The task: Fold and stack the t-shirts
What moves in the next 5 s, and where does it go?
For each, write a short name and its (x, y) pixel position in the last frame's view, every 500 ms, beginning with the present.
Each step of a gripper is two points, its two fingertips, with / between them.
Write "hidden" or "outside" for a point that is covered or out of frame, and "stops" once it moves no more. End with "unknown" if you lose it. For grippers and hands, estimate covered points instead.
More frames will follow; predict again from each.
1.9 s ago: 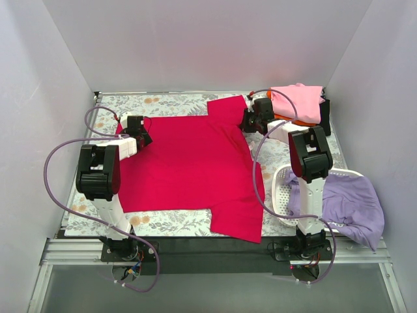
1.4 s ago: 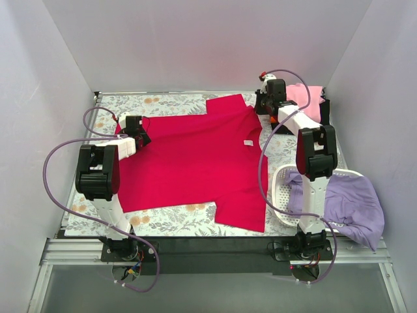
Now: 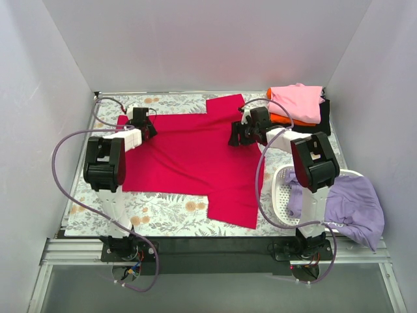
red t-shirt: (195, 157) (196, 149) (196, 143) stops
robot's left gripper: (143, 138)/(151, 133) (144, 122)/(152, 117) (131, 125)/(141, 120) (114, 165)/(120, 158) (107, 172)/(111, 164) (105, 172)/(108, 165) (105, 168)/(107, 164) (110, 166)/(111, 165) (112, 162)/(113, 160) stops
robot's right gripper: (230, 143)/(240, 141) (231, 132)/(241, 131) (233, 130)/(243, 129) (239, 129)/(250, 126) (244, 129)/(254, 126) (244, 129)/(253, 126) (243, 129)/(253, 127) (241, 137)/(251, 134) (233, 166)/(246, 161) (239, 198)/(252, 193) (237, 208)/(249, 203)

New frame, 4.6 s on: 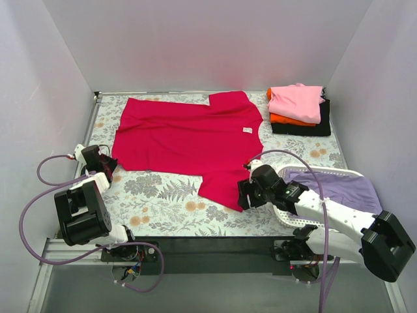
robot's left gripper: (112, 162)/(113, 160) (113, 162)/(114, 160) (113, 162)/(114, 160) (113, 163)/(114, 161) (113, 162)/(114, 160) (113, 162)/(114, 160) (113, 162)/(114, 160) (113, 162)/(114, 160) (114, 165)/(115, 164) (117, 165)/(118, 164) (118, 143)/(119, 141)
robot's right gripper: (238, 202)/(251, 198) (235, 208)/(247, 203) (238, 209)/(244, 207) (243, 208)/(245, 207) (239, 209)/(250, 204) (237, 210)/(248, 205) (234, 209)/(244, 203) (244, 210)/(246, 209) (245, 217)/(247, 216) (245, 208)/(247, 206) (247, 166)/(249, 165)

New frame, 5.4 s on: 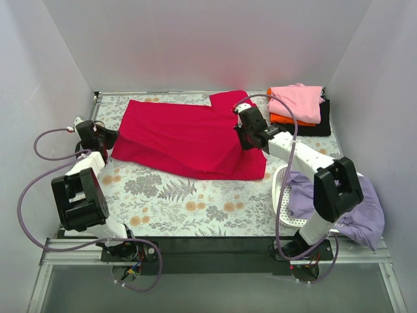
robot's left gripper: (117, 133)/(118, 131) (115, 135)/(116, 133) (116, 134)/(116, 132) (115, 131)/(116, 130) (115, 132)/(116, 131) (115, 132)/(115, 131) (115, 131)/(116, 130) (111, 131)/(113, 127) (155, 116)/(160, 113) (182, 137)/(188, 135) (185, 144)/(191, 143)
robot's right gripper: (243, 144)/(245, 143) (244, 133)/(246, 133) (244, 128)/(246, 127) (247, 127)/(249, 127) (248, 128)/(250, 127) (252, 130)/(254, 129) (255, 132)/(257, 132) (250, 128)/(261, 125) (233, 137)/(244, 132) (224, 150)/(233, 146) (225, 152)/(231, 149)

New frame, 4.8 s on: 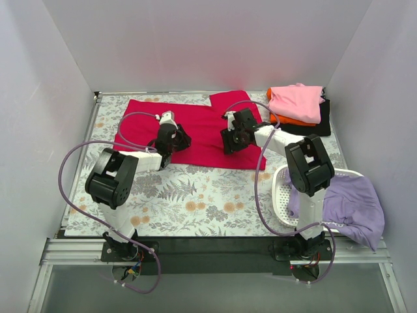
red t-shirt: (192, 132) (192, 132) (192, 132) (192, 132) (192, 132) (192, 132) (192, 140) (192, 146) (192, 150) stops
robot's left gripper: (185, 140)/(191, 138) (183, 149)/(189, 147) (183, 151)/(188, 149) (183, 151)/(188, 149) (168, 137)/(175, 135) (159, 149)/(165, 146) (161, 159)/(166, 155) (158, 175)/(164, 171) (137, 156)/(142, 150) (115, 161)/(120, 155) (111, 159)/(116, 154)
robot's right gripper: (225, 153)/(232, 149) (228, 147)/(229, 146) (220, 129)/(222, 128) (220, 127)/(230, 122) (234, 147)/(247, 142) (236, 163)/(248, 158) (236, 169)/(248, 164) (236, 179)/(248, 174) (236, 183)/(247, 178) (235, 187)/(246, 182) (235, 187)/(246, 182)

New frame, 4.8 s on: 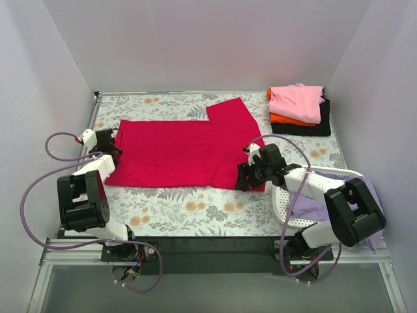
red t-shirt: (192, 150) (192, 150) (192, 150) (192, 150) (191, 149) (191, 149) (191, 149) (191, 149) (191, 150) (192, 156) (192, 165)
robot's left gripper: (109, 159)/(114, 154) (114, 160)/(117, 156) (116, 160)/(118, 158) (114, 160)/(115, 158) (109, 158)/(111, 157) (110, 152)/(111, 151) (105, 154)/(110, 149) (147, 137)/(152, 134) (159, 150)/(165, 147) (157, 161)/(162, 158) (156, 169)/(162, 166)
robot's right gripper: (235, 187)/(246, 182) (235, 188)/(246, 182) (235, 188)/(246, 183) (236, 189)/(247, 184) (235, 188)/(246, 183) (234, 187)/(245, 182) (236, 186)/(247, 181) (238, 167)/(252, 162) (234, 167)/(247, 162) (233, 175)/(246, 170) (236, 185)/(249, 180)

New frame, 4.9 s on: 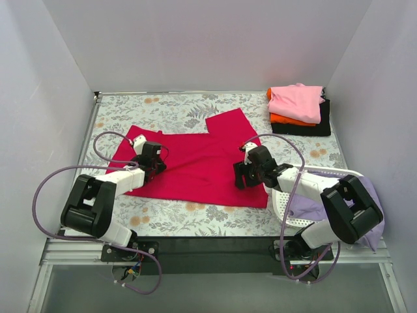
robot's left gripper: (156, 168)/(161, 165) (149, 139)/(156, 134) (128, 130)/(134, 126) (124, 130)/(130, 126) (127, 130)/(132, 126) (128, 130)/(130, 129) (121, 133)/(122, 132) stops
robot's right gripper: (236, 184)/(249, 179) (239, 187)/(252, 182) (237, 185)/(251, 180) (237, 187)/(251, 182) (239, 189)/(252, 183) (239, 185)/(254, 180) (225, 134)/(241, 129) (237, 116)/(251, 112) (236, 113)/(249, 110) (237, 113)/(243, 111) (241, 112)/(250, 110)

